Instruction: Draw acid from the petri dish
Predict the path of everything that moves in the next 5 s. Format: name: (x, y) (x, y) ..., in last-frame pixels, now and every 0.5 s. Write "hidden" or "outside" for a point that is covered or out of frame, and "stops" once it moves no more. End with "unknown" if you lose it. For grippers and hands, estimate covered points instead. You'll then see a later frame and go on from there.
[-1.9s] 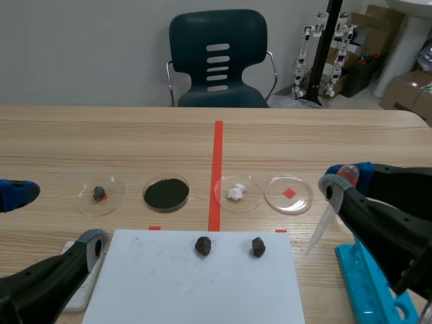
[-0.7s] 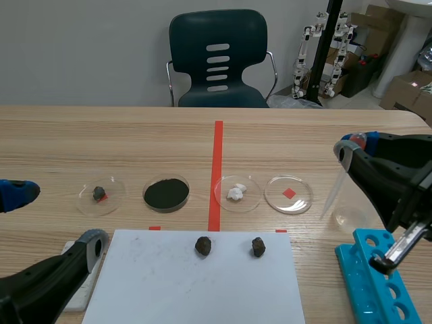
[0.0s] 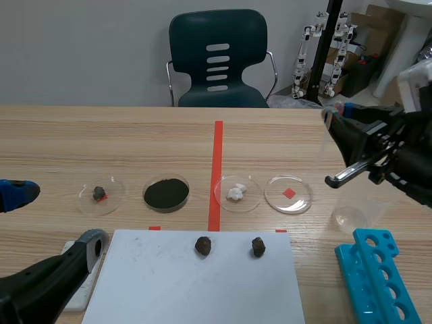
clear plastic dropper with red bulb: (328, 133) (298, 156) (298, 157) (300, 164) (299, 169) stops
robot's right gripper: (333, 114) (302, 137) (303, 137) (306, 143) (305, 148) stops

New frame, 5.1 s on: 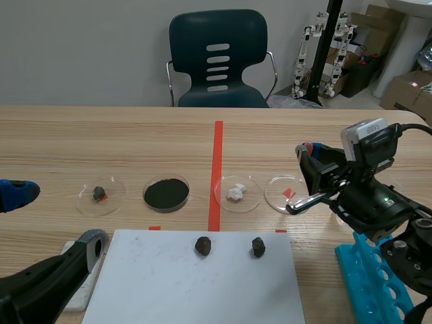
clear plastic dropper with red bulb: (299, 169) (299, 169) (299, 169) (300, 168) (302, 164) (306, 147) (340, 161) (366, 184) (381, 207) (396, 229) (397, 228)
robot's right gripper: (306, 148) (306, 148) (306, 148) (306, 149) (310, 147) (310, 123) (345, 126) (397, 179) (411, 204) (411, 203) (413, 200)

